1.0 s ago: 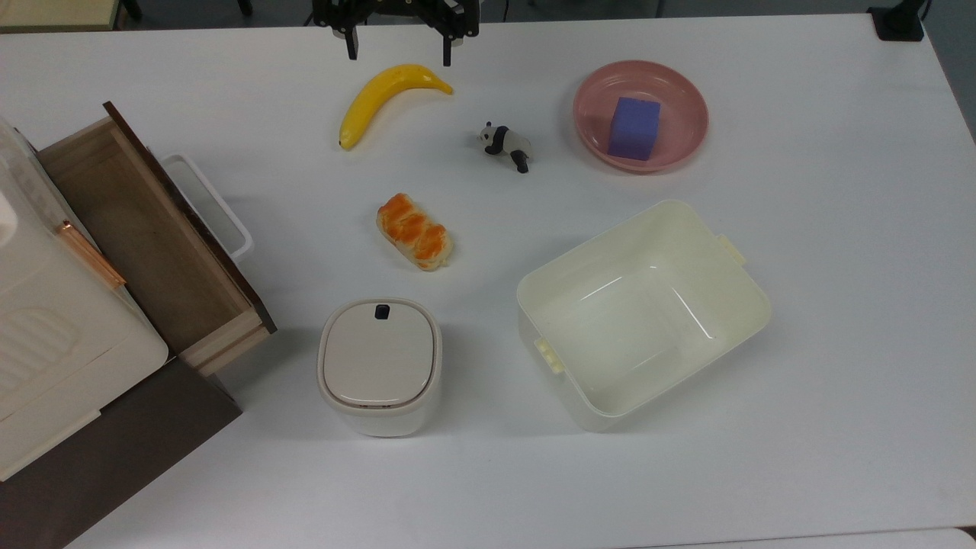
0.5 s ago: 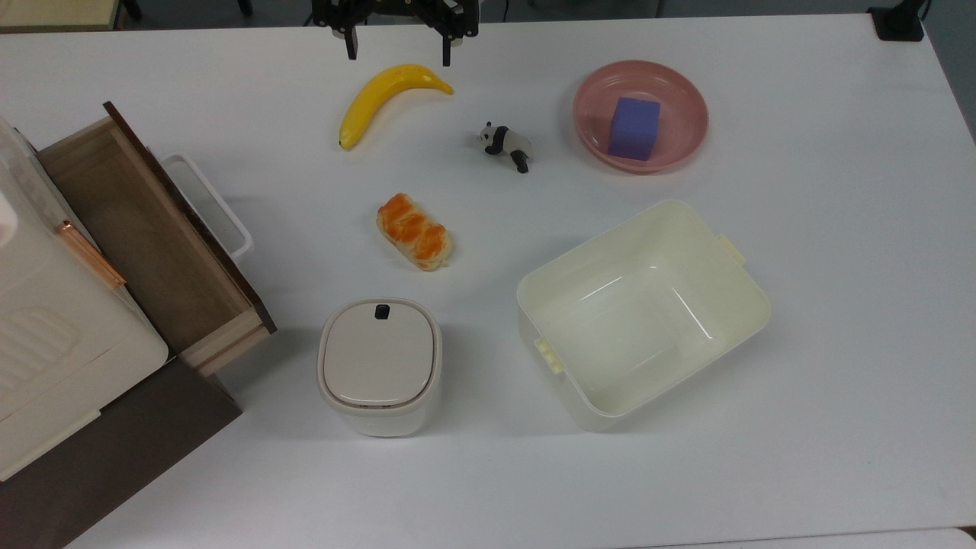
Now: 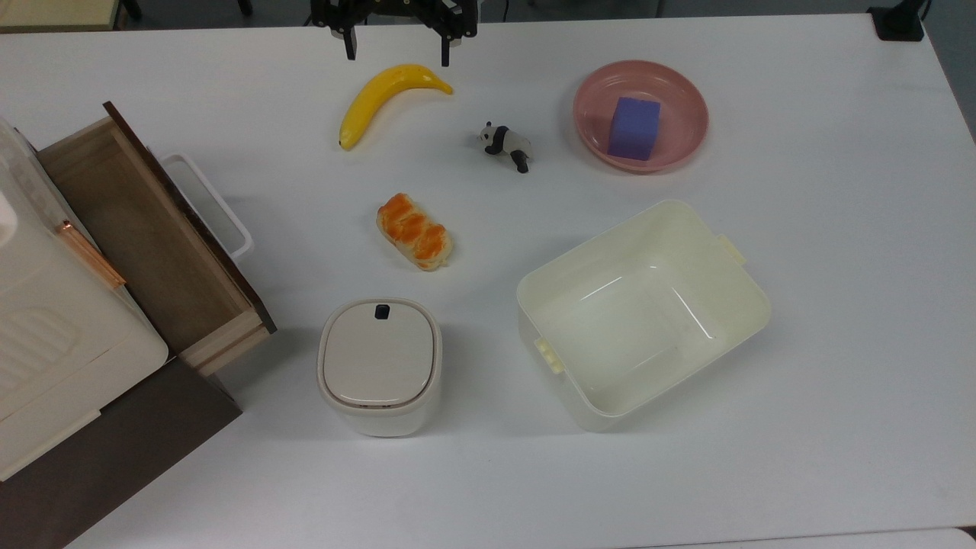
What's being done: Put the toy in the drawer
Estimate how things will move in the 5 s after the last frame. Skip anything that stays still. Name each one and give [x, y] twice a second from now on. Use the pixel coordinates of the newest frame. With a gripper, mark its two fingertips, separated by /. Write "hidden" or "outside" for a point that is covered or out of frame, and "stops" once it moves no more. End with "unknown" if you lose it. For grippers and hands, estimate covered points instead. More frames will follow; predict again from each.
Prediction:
black and white panda toy: [506, 146] [506, 146] [506, 146] [506, 146] [510, 149] [477, 155] [322, 158] [184, 205] [162, 245] [151, 239] [151, 239]
gripper: [354, 53]/[439, 59] [365, 68]/[445, 65] [415, 101]/[476, 73] [464, 136]/[512, 101] [486, 148]/[512, 127] [458, 149]/[481, 135] [301, 137]/[333, 130] [149, 195]/[187, 193] [98, 194]/[177, 193] [261, 198]/[347, 204] [372, 123]/[456, 132]

